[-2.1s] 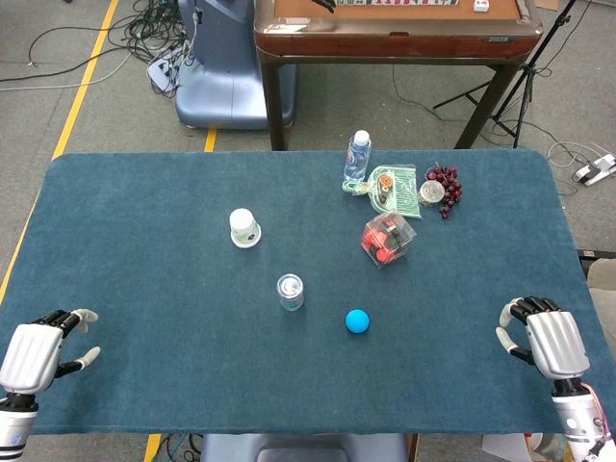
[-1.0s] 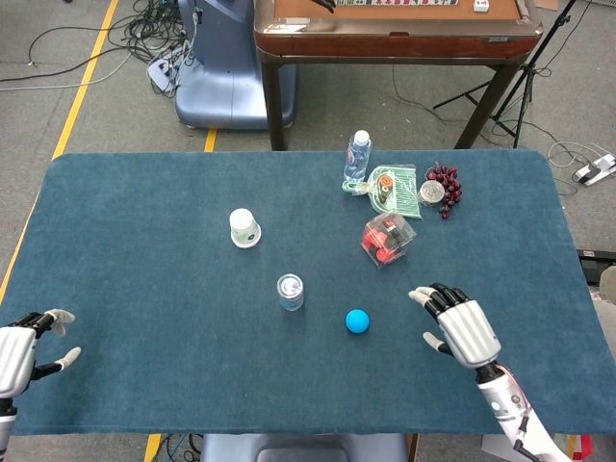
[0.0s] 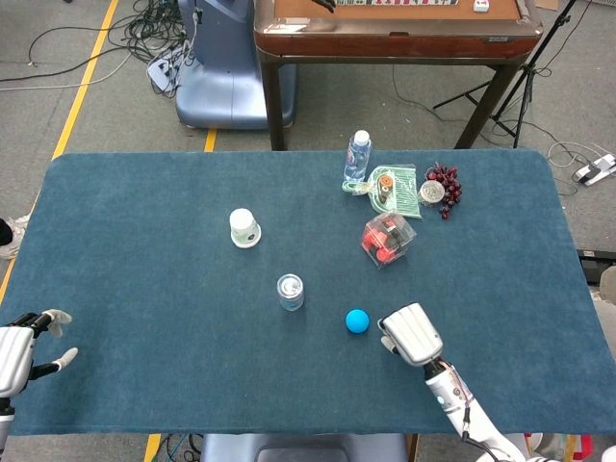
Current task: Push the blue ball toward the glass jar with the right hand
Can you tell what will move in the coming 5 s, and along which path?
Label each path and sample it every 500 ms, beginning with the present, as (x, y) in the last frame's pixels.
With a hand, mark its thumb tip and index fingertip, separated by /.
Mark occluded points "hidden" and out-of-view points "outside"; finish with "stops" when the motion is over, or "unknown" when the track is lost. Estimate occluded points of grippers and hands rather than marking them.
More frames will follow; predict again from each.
blue ball: (357, 320) (357, 320) (356, 319) (353, 310) (351, 302) (350, 297) hidden (350, 293) stops
right robot hand: (382, 338)/(385, 332) (365, 338)/(369, 333) (357, 332)/(361, 327) (354, 324)/(358, 319) (349, 316)/(353, 311) (344, 305)/(348, 301) (341, 300)/(345, 296) (357, 307)/(360, 303) (364, 305)/(367, 300) (354, 301)/(357, 297) (350, 296)/(354, 292)

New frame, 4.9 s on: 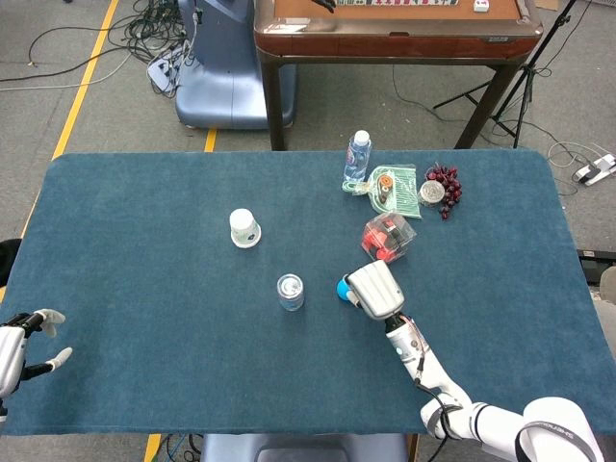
blue ball: (347, 290) (348, 291) (347, 290) (343, 280) (343, 281) (343, 282) (341, 280) stops
left robot hand: (70, 348)/(64, 320) (72, 349)/(66, 320) (70, 348)/(64, 320) (68, 348)/(62, 320) (70, 350)/(64, 320) (71, 350)/(65, 320) (70, 349)/(63, 320) (69, 349)/(63, 320) (75, 352)/(69, 323) (87, 357)/(84, 325) (91, 358)/(91, 318)
right robot hand: (348, 294)/(352, 290) (357, 305)/(361, 300) (353, 302)/(356, 297) (347, 290)/(351, 285) (346, 287)/(349, 283) (349, 293)/(353, 289) (349, 290)/(352, 286) (348, 284)/(351, 280) (371, 290)/(370, 280) (444, 314)/(439, 295) (507, 331)/(505, 294)

